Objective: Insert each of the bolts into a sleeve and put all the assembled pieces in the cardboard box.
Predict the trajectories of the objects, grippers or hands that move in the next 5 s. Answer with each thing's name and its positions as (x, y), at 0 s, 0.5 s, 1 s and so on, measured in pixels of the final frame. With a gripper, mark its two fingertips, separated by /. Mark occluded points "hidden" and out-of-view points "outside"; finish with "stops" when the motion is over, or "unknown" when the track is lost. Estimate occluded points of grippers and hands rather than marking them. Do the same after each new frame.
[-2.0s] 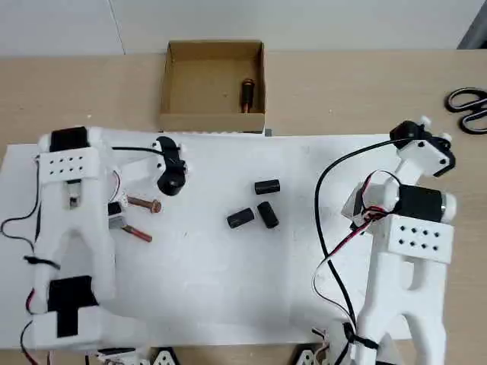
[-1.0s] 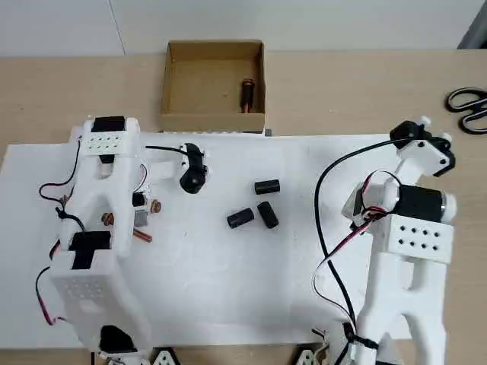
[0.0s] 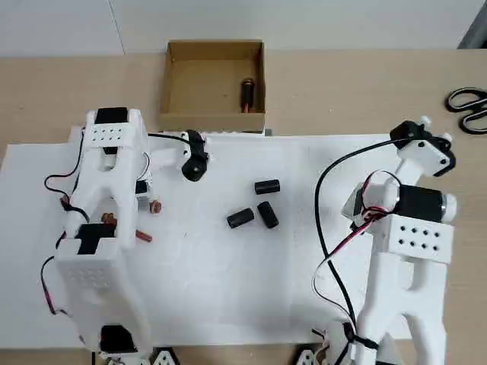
copper bolt: (134, 201) (135, 197) (136, 193) (136, 182) (131, 151) (119, 163) (174, 191) (216, 215) (214, 219) (214, 219) (218, 222)
black sleeve: hidden hidden hidden hidden hidden (320, 220) (278, 216) (240, 238) (233, 249) (229, 253) (230, 254)
left gripper: (137, 196)/(136, 205) (139, 192)/(139, 200) (141, 188)/(141, 196) (141, 176)/(143, 184) (134, 142)/(140, 148) (114, 150)/(126, 150) (161, 175)/(174, 170) (202, 199)/(218, 195) (201, 201)/(217, 199) (201, 201)/(218, 198) (206, 204)/(222, 202)
right gripper: (358, 202)/(370, 211) (358, 202)/(370, 211) (358, 202)/(370, 211) (353, 200)/(365, 209) (330, 200)/(345, 205) (310, 221)/(329, 221) (267, 221)/(286, 214) (231, 246)/(250, 236) (225, 255)/(243, 245) (222, 259)/(240, 249) (222, 260)/(240, 250)

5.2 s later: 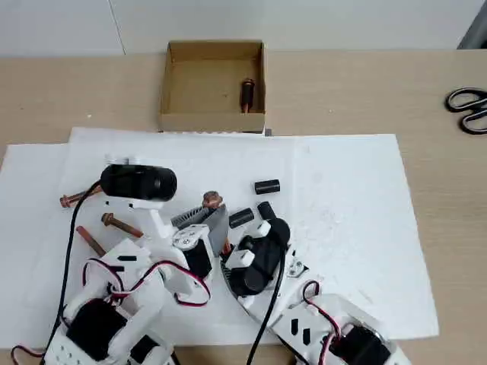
copper bolt: (220, 224) (221, 235) (221, 246) (227, 254) (236, 251) (272, 228) (282, 196) (263, 133) (240, 88) hidden hidden
black sleeve: (230, 255) (231, 255) (231, 256) (231, 256) (237, 252) (272, 228) (282, 196) (263, 133) hidden hidden hidden
left gripper: (208, 206)/(224, 205) (210, 221)/(226, 221) (212, 236)/(229, 236) (213, 235)/(238, 249) (186, 215)/(197, 220) (144, 206)/(151, 206) (136, 210)/(143, 210) stops
right gripper: (222, 261)/(240, 251) (223, 262)/(240, 251) (224, 262)/(241, 252) (224, 262)/(241, 252) (229, 256)/(246, 247) (261, 232)/(281, 225) (271, 199)/(291, 193) (254, 137)/(272, 131) (232, 93)/(248, 88) (226, 92)/(241, 87) (225, 102)/(240, 97)

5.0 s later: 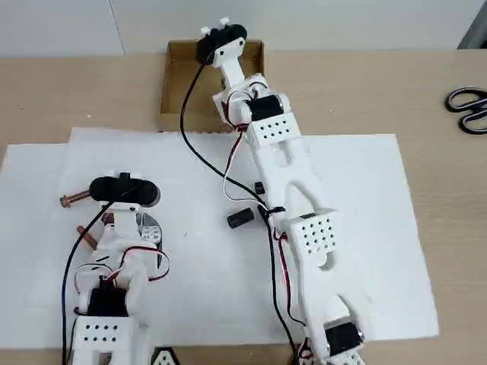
right gripper: (225, 102)/(240, 97) (228, 104)/(243, 99) (229, 106)/(246, 100) (225, 111)/(245, 103) (234, 144)/(253, 136) (246, 188)/(266, 181) (253, 211)/(273, 204) (256, 216)/(276, 209) (258, 216)/(275, 209) (259, 217)/(275, 210) (265, 211)/(280, 205)

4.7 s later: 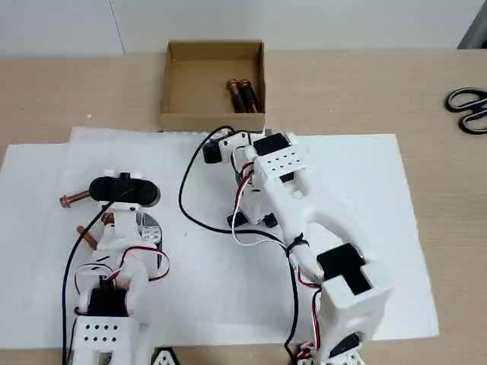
black sleeve: (268, 214) (277, 205) (286, 195) (294, 188) hidden hidden hidden hidden hidden hidden hidden
left gripper: (137, 213)/(144, 213) (137, 213)/(144, 213) (137, 213)/(144, 213) (131, 213)/(138, 213) (100, 213)/(107, 211) (79, 209)/(85, 205) (91, 215)/(100, 207) (98, 217)/(110, 205) (100, 217)/(114, 203) stops
right gripper: (259, 217)/(275, 211) (269, 207)/(284, 201) (278, 197)/(294, 192) (294, 193)/(310, 190) (336, 215)/(352, 216) (361, 236)/(378, 238) (364, 238)/(380, 240) stops

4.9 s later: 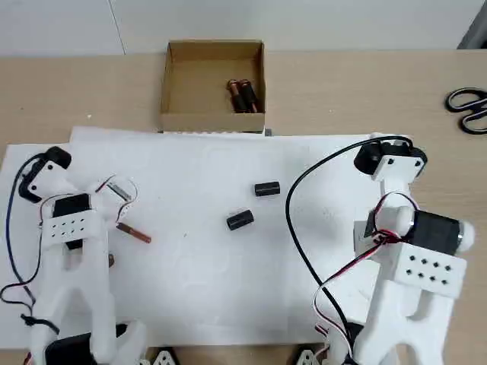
copper bolt: (126, 228) (126, 228) (126, 228) (126, 228) (124, 231) (113, 182) (106, 169) (106, 184) (134, 198) (165, 204) (196, 209)
black sleeve: hidden hidden hidden hidden hidden hidden hidden hidden (261, 224) (244, 234) (227, 244)
left gripper: (100, 217)/(115, 202) (102, 219)/(117, 205) (107, 225)/(122, 213) (111, 230)/(123, 218) (113, 228)/(120, 221) (102, 177)/(110, 171) (97, 160)/(111, 153) (97, 172)/(111, 166) (123, 182)/(138, 176) (153, 189)/(168, 184) (183, 196)/(198, 192)
right gripper: (365, 237)/(382, 240) (365, 237)/(382, 240) (365, 237)/(382, 240) (365, 237)/(382, 240) (364, 238)/(381, 240) (371, 231)/(389, 233) (373, 243)/(393, 241) (345, 230)/(366, 226) (252, 229)/(270, 220) (235, 239)/(253, 229) (218, 250)/(236, 239)

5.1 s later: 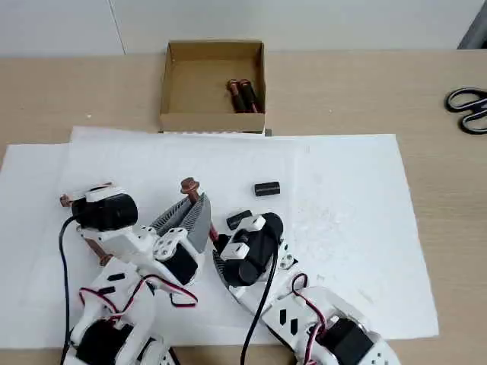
copper bolt: (202, 211) (209, 214) (212, 222) (216, 237) (218, 240) (221, 242) (229, 241) (265, 225) (287, 192) (269, 120) (245, 75)
black sleeve: (224, 246) (225, 246) (225, 246) (226, 246) (226, 246) (224, 245) (230, 242) (266, 226) (287, 193) (270, 122) (245, 78)
left gripper: (189, 198)/(204, 193) (197, 200)/(212, 197) (201, 209)/(216, 207) (205, 229)/(222, 229) (207, 233)/(226, 233) (209, 231)/(235, 243) (186, 219)/(217, 230) (144, 214)/(160, 218) (127, 211)/(135, 212) stops
right gripper: (215, 252)/(233, 241) (215, 253)/(233, 241) (216, 253)/(234, 241) (218, 253)/(235, 242) (218, 254)/(235, 243) (218, 253)/(234, 241) (220, 247)/(239, 237) (255, 230)/(275, 221) (276, 198)/(296, 190) (260, 126)/(278, 119) (237, 81)/(253, 76)

